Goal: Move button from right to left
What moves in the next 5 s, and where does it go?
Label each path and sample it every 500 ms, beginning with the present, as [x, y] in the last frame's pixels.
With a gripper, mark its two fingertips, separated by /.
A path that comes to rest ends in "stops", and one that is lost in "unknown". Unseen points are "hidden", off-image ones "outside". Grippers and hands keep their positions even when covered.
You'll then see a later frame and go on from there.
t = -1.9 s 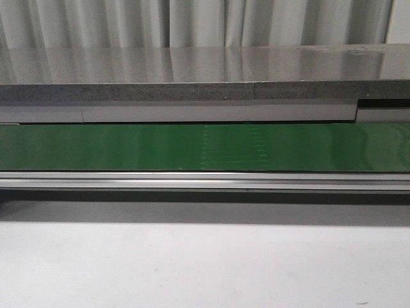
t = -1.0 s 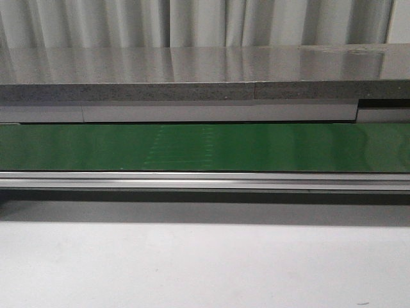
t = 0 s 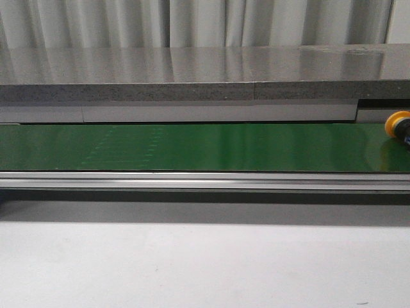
black push button with yellow cap: [407, 133] [384, 136] [356, 137] [325, 137] [294, 137] [263, 137] [233, 137] [204, 137] [175, 137] [145, 137] [116, 137]
black gripper: outside outside outside outside outside outside outside outside outside [11, 77]/[66, 72] [54, 116]/[113, 112]

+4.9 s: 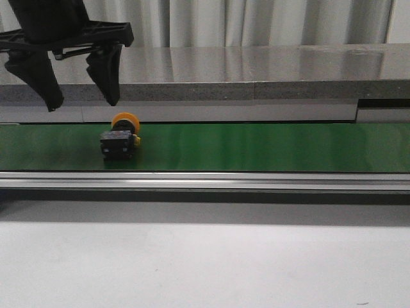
black push button with yellow cap: [120, 137] [101, 137] [85, 132] hidden hidden hidden hidden hidden hidden hidden hidden
black gripper: [54, 109]/[113, 105] [55, 144]/[113, 141] [64, 149]/[99, 146] outside outside outside outside outside outside outside outside

